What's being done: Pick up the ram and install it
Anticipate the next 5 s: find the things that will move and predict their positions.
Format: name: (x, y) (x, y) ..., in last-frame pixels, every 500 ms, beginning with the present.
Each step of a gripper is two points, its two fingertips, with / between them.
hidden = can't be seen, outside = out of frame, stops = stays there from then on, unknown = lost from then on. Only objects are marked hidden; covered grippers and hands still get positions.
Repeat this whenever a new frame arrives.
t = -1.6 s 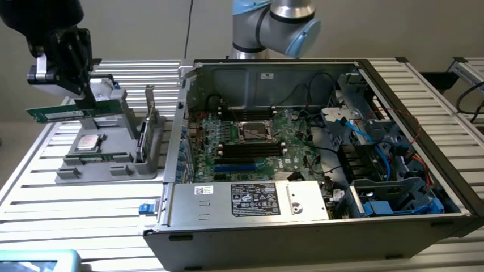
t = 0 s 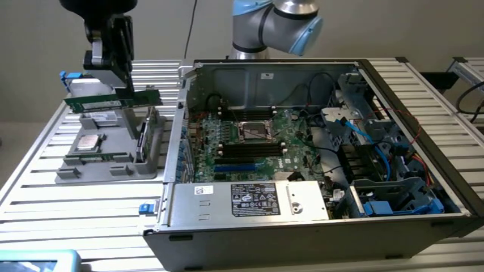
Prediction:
green RAM stick: (114, 101) (130, 101) (145, 100) (161, 100) (176, 99) (192, 99) (207, 98) (223, 98) (237, 97) (250, 97) (261, 97)
gripper: (126, 96)/(126, 97) (142, 96)/(142, 97) (157, 95)/(157, 96) (173, 95)/(173, 96) (189, 94)/(189, 95) (204, 94)/(204, 95) (220, 94)/(220, 95) (236, 93)/(236, 94) (251, 93)/(251, 94) (266, 93)/(266, 94) (274, 92)/(275, 93)

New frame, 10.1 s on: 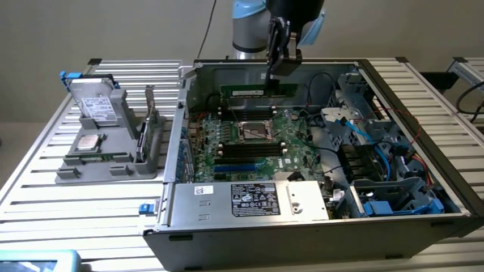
green RAM stick: (259, 91) (258, 93) (257, 94) (257, 95) (256, 96) (256, 97) (256, 98) (256, 99) (256, 101) stops
gripper: (270, 87)/(271, 88) (270, 89)/(270, 90) (268, 91)/(269, 92) (268, 91)/(268, 92) (268, 92)/(268, 93) (268, 94)/(268, 94) (268, 94)/(268, 95) (267, 95)/(268, 96) (267, 97)/(267, 98) stops

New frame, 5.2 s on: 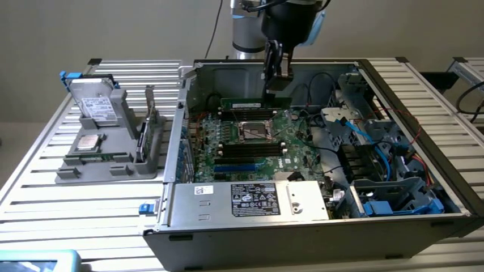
green RAM stick: (256, 104) (256, 107) (255, 110) (255, 112) (255, 113) (255, 115) (255, 116) (255, 118) (255, 119) stops
gripper: (267, 100)/(267, 101) (267, 104)/(267, 104) (266, 108)/(266, 108) (266, 109)/(266, 110) (266, 110)/(266, 111) (266, 112)/(266, 112) (265, 113)/(266, 113) (265, 114)/(265, 115) (265, 116)/(265, 117) stops

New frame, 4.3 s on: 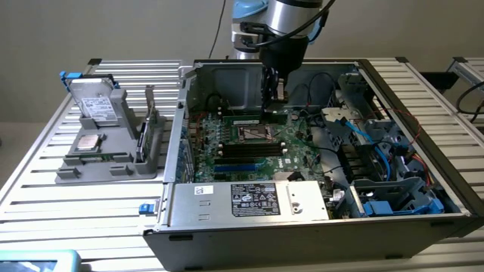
green RAM stick: (255, 120) (255, 121) (255, 123) (255, 124) (255, 125) (255, 127) (255, 128) (255, 130) stops
gripper: (265, 117)/(265, 118) (265, 118)/(265, 119) (265, 118)/(265, 119) (265, 120)/(265, 121) (265, 122)/(265, 123) (265, 124)/(265, 124) (265, 126)/(265, 126) (265, 127)/(265, 128) stops

